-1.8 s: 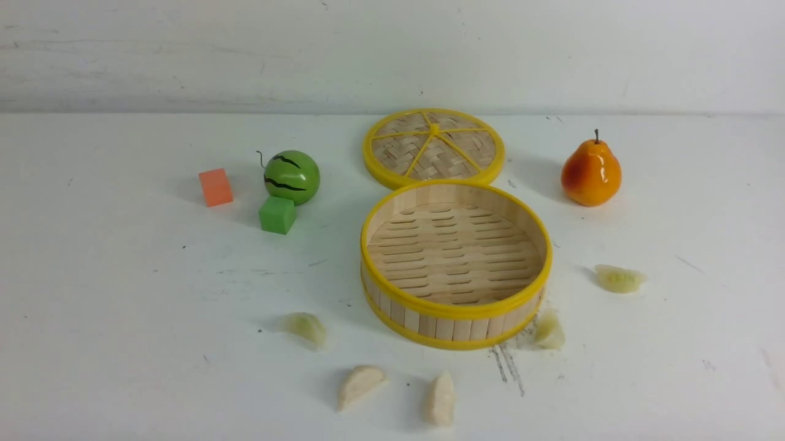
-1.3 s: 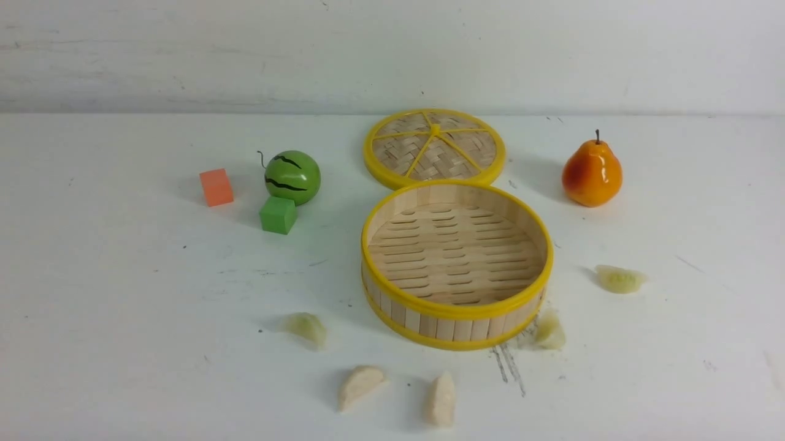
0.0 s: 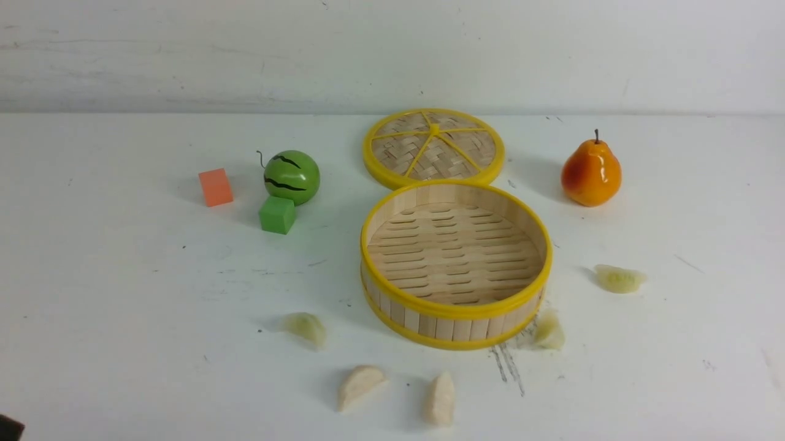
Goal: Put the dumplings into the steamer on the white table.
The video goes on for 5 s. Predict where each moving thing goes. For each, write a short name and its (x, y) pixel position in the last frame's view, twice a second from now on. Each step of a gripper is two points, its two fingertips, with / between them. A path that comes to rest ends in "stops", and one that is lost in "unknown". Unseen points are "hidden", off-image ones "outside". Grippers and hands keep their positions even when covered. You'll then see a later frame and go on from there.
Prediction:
pale green dumpling: (304, 328) (304, 328) (304, 328) (304, 328) (303, 330) (300, 333) (298, 336) (410, 269) (499, 221) (495, 243) (495, 241)
robot's left gripper: outside/(12, 432) outside outside (81, 377)/(81, 377) (253, 311)/(307, 309) (294, 331)/(345, 312) (293, 331)/(312, 327) (437, 165)/(459, 165) (500, 228)/(518, 229) (476, 216)/(524, 218) (432, 103)/(496, 111)
robot's right gripper: outside outside outside (668, 334)/(668, 334) (654, 381)/(654, 380) (706, 372)/(708, 370) (702, 372)/(704, 370) (695, 376)/(697, 373) outside outside (732, 407)/(737, 402)

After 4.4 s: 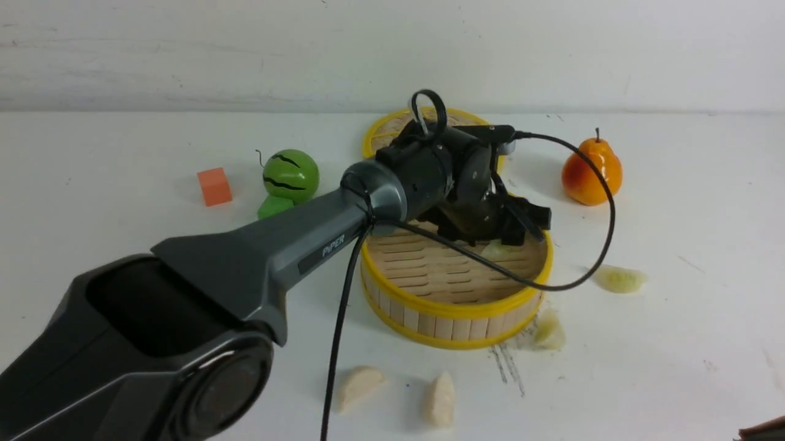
white dumpling: (361, 386) (361, 386) (361, 386) (358, 388) (371, 352) (429, 260) (450, 236) (451, 240) (451, 240) hidden (451, 240)
white dumpling: (440, 399) (440, 399) (440, 399) (440, 399) (440, 399) (440, 399) (440, 399) (440, 399) (440, 399) (440, 399) (417, 405)
robot's left gripper: (482, 231)/(522, 234) (442, 111)/(506, 119) (300, 278)/(354, 299) (331, 348)/(370, 374) (351, 387)/(369, 401) (432, 210)/(456, 218) (439, 234)/(459, 236) (423, 198)/(475, 205) (353, 219)/(416, 229) (416, 362)/(470, 381) (414, 395)/(435, 405)
robot's right gripper: outside (733, 409)/(737, 404) (722, 405)/(727, 399) (718, 400)/(724, 393) (719, 411)/(727, 402) (718, 403)/(726, 393) (728, 436)/(737, 425) (735, 437)/(744, 424) (739, 416)/(750, 402) (732, 381)/(745, 368) (735, 390)/(748, 376)

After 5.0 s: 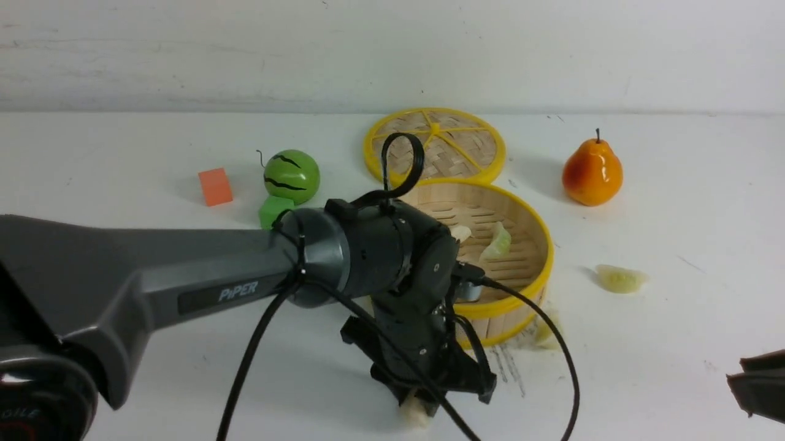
white dumpling: (417, 405) (433, 213) (391, 244) stops
pale green dumpling: (548, 331) (548, 331) (548, 331) (548, 331) (549, 333) (549, 335) (524, 258) (458, 273) (442, 282) stops
robot's left gripper: (414, 395)/(435, 405) (431, 207)/(454, 212) (385, 234)/(412, 239) (342, 72)/(387, 78) (211, 211)/(211, 211) (138, 369)/(138, 369) (123, 357)/(124, 357) (119, 404)/(120, 404) (100, 416)/(100, 416) (99, 417)/(99, 418) outside
robot's right gripper: (735, 390)/(748, 376) (734, 389)/(747, 375) (732, 385)/(747, 372) (633, 313)/(652, 308) (539, 319)/(586, 314) (541, 348)/(564, 347) (543, 251)/(561, 247) (435, 278)/(453, 274) (530, 237)/(580, 225) (607, 288)/(635, 263) (601, 295)/(617, 274)

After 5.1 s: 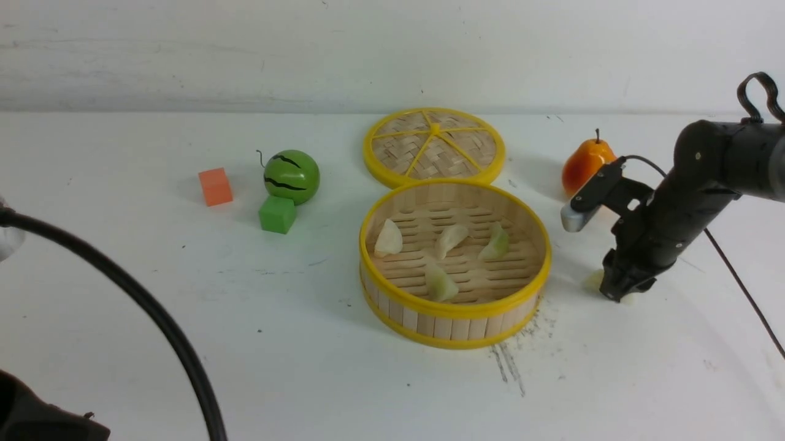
pale green dumpling: (610, 285) (552, 260) (480, 276) (475, 279) stops
robot's left gripper: outside (98, 421)/(100, 422) outside outside outside outside outside outside outside outside outside
robot's right gripper: (605, 295)/(615, 281) (517, 232)/(533, 220) (472, 278)/(501, 263) (543, 180)/(557, 173) (732, 190)/(732, 190) outside outside outside outside stops

